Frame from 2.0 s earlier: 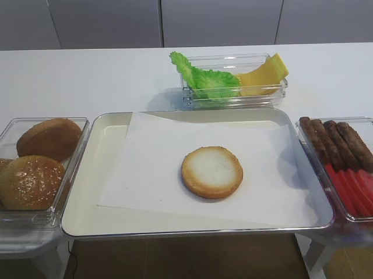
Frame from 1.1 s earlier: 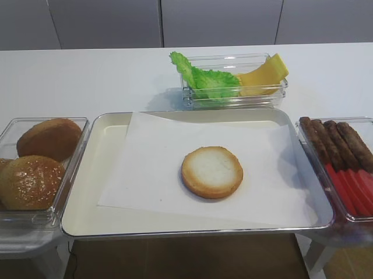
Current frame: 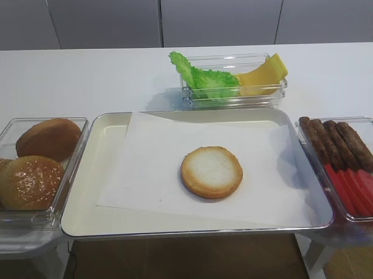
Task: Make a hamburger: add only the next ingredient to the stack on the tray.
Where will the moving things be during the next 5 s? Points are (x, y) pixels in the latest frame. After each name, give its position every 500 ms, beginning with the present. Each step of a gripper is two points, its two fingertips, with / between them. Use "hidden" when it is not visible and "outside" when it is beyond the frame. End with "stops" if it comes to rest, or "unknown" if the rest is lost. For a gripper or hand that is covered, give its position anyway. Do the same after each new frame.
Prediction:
red tomato slice: (341, 191) (341, 191) (341, 191) (341, 191) (341, 191) (341, 191) (341, 191) (342, 191) (344, 188) (340, 157) (304, 145)
robot's right gripper: outside outside outside (363, 103)/outside (332, 145)/(365, 139) (313, 178)/(343, 168) (315, 181)/(338, 173) (324, 178)/(334, 174) (329, 176)/(335, 174) (331, 142)/(337, 140) (303, 74)/(309, 73)

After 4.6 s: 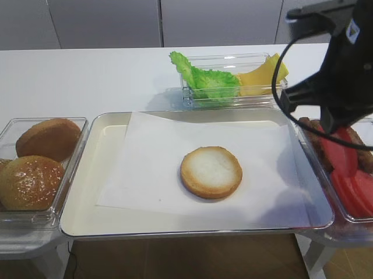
red tomato slice: (339, 149) (295, 144) (251, 139) (231, 138) (227, 142) (222, 153) (218, 164) (215, 170) stops
robot's right gripper: (329, 126)/(335, 125) (289, 82)/(294, 80) (230, 117)/(234, 115) (219, 121)/(223, 118) (218, 124)/(222, 122) (220, 132)/(231, 127) (207, 145)/(234, 133) (213, 136)/(244, 123) (304, 85)/(339, 79) outside outside

